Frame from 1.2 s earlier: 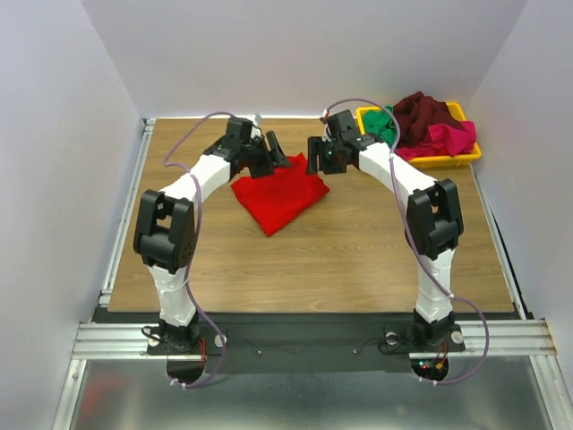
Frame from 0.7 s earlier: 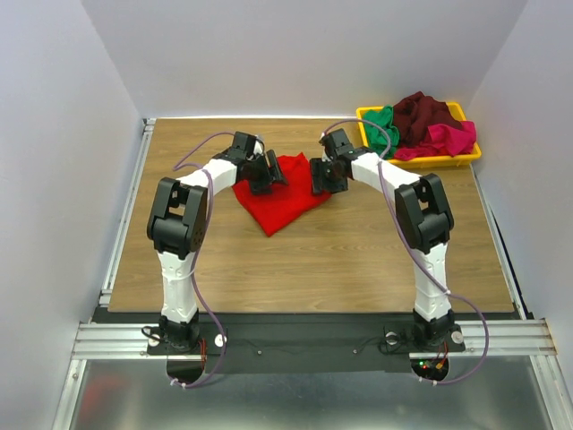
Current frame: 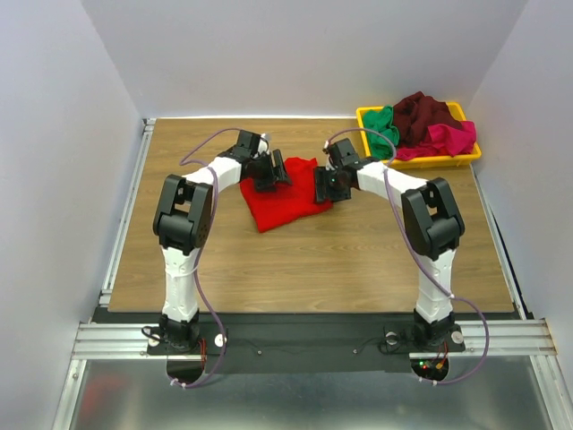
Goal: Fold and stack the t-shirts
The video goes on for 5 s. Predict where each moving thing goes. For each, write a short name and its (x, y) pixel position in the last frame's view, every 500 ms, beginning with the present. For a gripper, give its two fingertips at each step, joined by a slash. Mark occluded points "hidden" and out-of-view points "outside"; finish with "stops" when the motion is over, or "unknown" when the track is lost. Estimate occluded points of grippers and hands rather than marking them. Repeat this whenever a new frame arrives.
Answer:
folded red t-shirt: (286, 193) (293, 197) (295, 198) (295, 198) (296, 198) (300, 199) (280, 189) (228, 166) (197, 160) (185, 162) (179, 162)
robot's left gripper: (277, 189)/(291, 184) (281, 184)/(297, 180) (243, 180)/(263, 173) (247, 212)/(267, 205) (257, 205)/(276, 199) (282, 206)/(292, 203) (277, 198)/(277, 198) (199, 154)/(199, 154) (177, 161)/(178, 161) (162, 170)/(162, 170) (145, 164)/(170, 162)
robot's right gripper: (317, 203)/(332, 201) (323, 206)/(341, 205) (320, 194)/(338, 193) (328, 203)/(338, 202) (328, 203)/(338, 203) (327, 204)/(336, 204) (325, 204)/(342, 203) (329, 194)/(348, 194) (328, 203)/(346, 203) (326, 208)/(344, 208) (326, 209)/(344, 209)

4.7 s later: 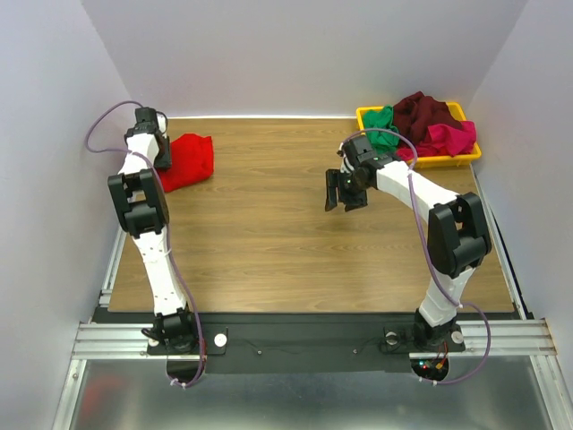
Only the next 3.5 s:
robot's left gripper: (155, 171)/(165, 170) (145, 151)/(171, 150) (167, 173)/(190, 169) (168, 171)/(192, 171) (172, 165)/(195, 168) (173, 162)/(197, 164) (169, 138)/(198, 137) (220, 153)/(248, 150)
robot's right gripper: (326, 209)/(344, 209) (325, 207)/(343, 207) (325, 208)/(343, 208) (325, 209)/(343, 210) (326, 208)/(343, 209) (326, 210)/(344, 210) (327, 194)/(351, 193) (349, 163)/(375, 161)

